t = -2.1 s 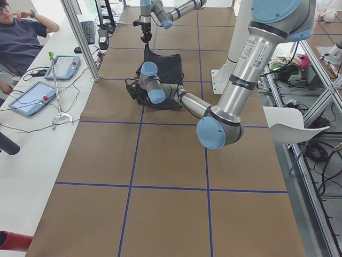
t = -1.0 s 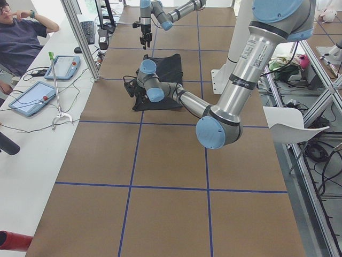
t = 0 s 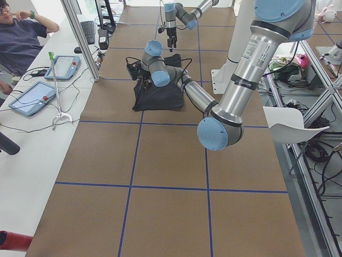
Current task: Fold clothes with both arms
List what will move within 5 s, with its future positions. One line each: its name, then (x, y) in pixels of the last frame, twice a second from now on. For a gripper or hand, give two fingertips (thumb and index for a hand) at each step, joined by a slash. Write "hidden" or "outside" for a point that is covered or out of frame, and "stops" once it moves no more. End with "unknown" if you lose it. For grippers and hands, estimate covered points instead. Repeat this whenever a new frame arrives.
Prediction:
black garment: (160, 84) (160, 84) (160, 84) (160, 84) (160, 84) (161, 84) (170, 83) (176, 82) (181, 81) stops
hand on the right: (18, 19)/(12, 14) (23, 13)/(19, 9) (29, 7)/(26, 3) (33, 4)/(30, 0) (33, 3)/(31, 0) (34, 3)/(32, 0) (29, 4)/(27, 1) (25, 5)/(22, 1) (21, 6)/(17, 2) (20, 7)/(16, 3) (19, 8)/(15, 4)
robot's left gripper: (144, 88)/(138, 76) (144, 86)/(138, 73) (144, 86)/(138, 73) (144, 86)/(138, 74) (144, 86)/(138, 74) (144, 86)/(138, 74) (144, 88)/(138, 75) (145, 90)/(139, 78) (151, 91)/(144, 80) (170, 102)/(164, 91) (176, 107)/(171, 96)
robot's right gripper: (171, 50)/(174, 46) (179, 56)/(182, 51) (180, 58)/(182, 54) (179, 58)/(180, 56) (179, 56)/(179, 55) (183, 55)/(183, 55) (207, 57)/(207, 57) (223, 56)/(223, 55) (206, 51)/(207, 49) (186, 42)/(189, 41) (183, 42)/(186, 40)

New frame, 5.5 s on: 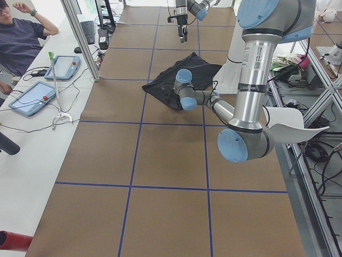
black garment: (181, 81) (181, 81) (180, 80) (180, 80) (176, 80) (168, 80) (161, 81) (158, 82) stops
hand on the right: (18, 10)/(13, 5) (21, 5)/(14, 2) stops
robot's left gripper: (181, 109)/(175, 98) (181, 111)/(176, 100) (181, 111)/(176, 102) (178, 105)/(177, 104) (166, 102)/(166, 102) (143, 95)/(143, 94) (127, 87)/(127, 87) (121, 85)/(121, 85) (122, 83)/(119, 77) (132, 87)/(127, 76) (140, 90)/(135, 78)
robot's right gripper: (183, 42)/(187, 41) (184, 42)/(187, 41) (184, 42)/(187, 41) (184, 42)/(187, 41) (183, 41)/(186, 40) (180, 39)/(184, 38) (179, 37)/(182, 36) (177, 37)/(181, 36) (177, 41)/(180, 40) (180, 52)/(182, 47) (183, 63)/(182, 55)

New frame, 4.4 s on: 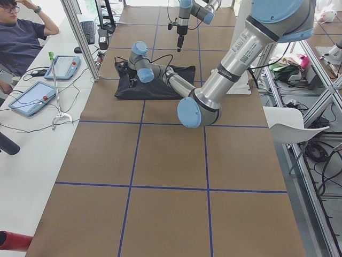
hand on the right: (21, 4)/(15, 1) (22, 4)/(16, 1) (22, 4)/(17, 1) (22, 4)/(18, 1) (22, 4)/(19, 1) (22, 4)/(19, 1) (22, 5)/(18, 2) (22, 6)/(17, 3) (21, 7)/(16, 4) (20, 10)/(15, 7) (19, 13)/(14, 9)
robot's left gripper: (130, 87)/(125, 75) (139, 90)/(135, 78) stops
robot's right gripper: (179, 51)/(181, 46) (183, 61)/(182, 54) (185, 66)/(182, 58) (187, 68)/(184, 60) (187, 69)/(183, 61) (186, 69)/(183, 61) (184, 68)/(181, 59) (183, 65)/(180, 57) (183, 61)/(180, 53) (178, 63)/(176, 55) (176, 67)/(173, 59)

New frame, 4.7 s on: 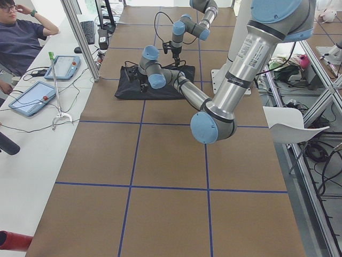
robot's right gripper: (177, 66)/(174, 58) (175, 67)/(173, 59) (175, 67)/(172, 59) (174, 66)/(172, 57) (173, 63)/(170, 54) (172, 61)/(170, 53) (173, 63)/(170, 55) (172, 67)/(169, 59) (171, 67)/(168, 59) (168, 64)/(165, 55) (165, 58)/(163, 51)

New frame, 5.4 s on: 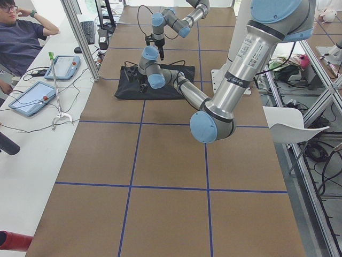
hand on the left: (12, 88)/(10, 94) (12, 88)/(10, 94) (12, 88)/(10, 94) (12, 88)/(10, 93) (12, 88)/(11, 93) (11, 86)/(11, 91) (9, 83)/(10, 88) (10, 79)/(12, 84) (26, 58)/(30, 63) (40, 40)/(44, 46) (40, 40)/(44, 46)
hand on the right: (19, 16)/(14, 11) (19, 16)/(14, 11) (19, 16)/(14, 11) (19, 16)/(14, 11) (19, 16)/(14, 11) (20, 20)/(16, 19) (21, 26)/(18, 28) (23, 32)/(21, 37) (30, 42)/(29, 48) (36, 51)/(36, 57) (36, 51)/(36, 57)
robot's left gripper: (140, 92)/(136, 80) (139, 89)/(136, 77) (138, 86)/(136, 74) (138, 85)/(136, 72) (137, 84)/(135, 72) (136, 84)/(133, 72) (136, 84)/(134, 72) (136, 84)/(134, 71) (136, 84)/(134, 72) (136, 84)/(134, 71) (140, 80)/(138, 67)
robot's right gripper: (163, 59)/(161, 51) (159, 65)/(157, 57) (157, 67)/(155, 59) (153, 63)/(152, 55) (150, 59)/(149, 52) (144, 61)/(143, 53) (141, 65)/(140, 58) (140, 66)/(139, 59) (139, 64)/(138, 56) (138, 63)/(138, 56) (145, 57)/(147, 52)

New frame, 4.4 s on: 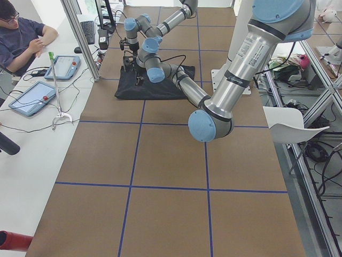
robot's left gripper: (136, 84)/(134, 72) (139, 81)/(136, 68) (156, 80)/(153, 67) (178, 87)/(173, 75) (193, 92)/(187, 81) (197, 96)/(191, 86) (199, 96)/(193, 87) (197, 96)/(193, 89) (197, 97)/(193, 89) (196, 97)/(193, 91) (195, 95)/(194, 92)
robot's right gripper: (138, 63)/(137, 56) (143, 59)/(144, 53) (159, 50)/(161, 46) (169, 48)/(172, 44) (172, 48)/(174, 45) stops

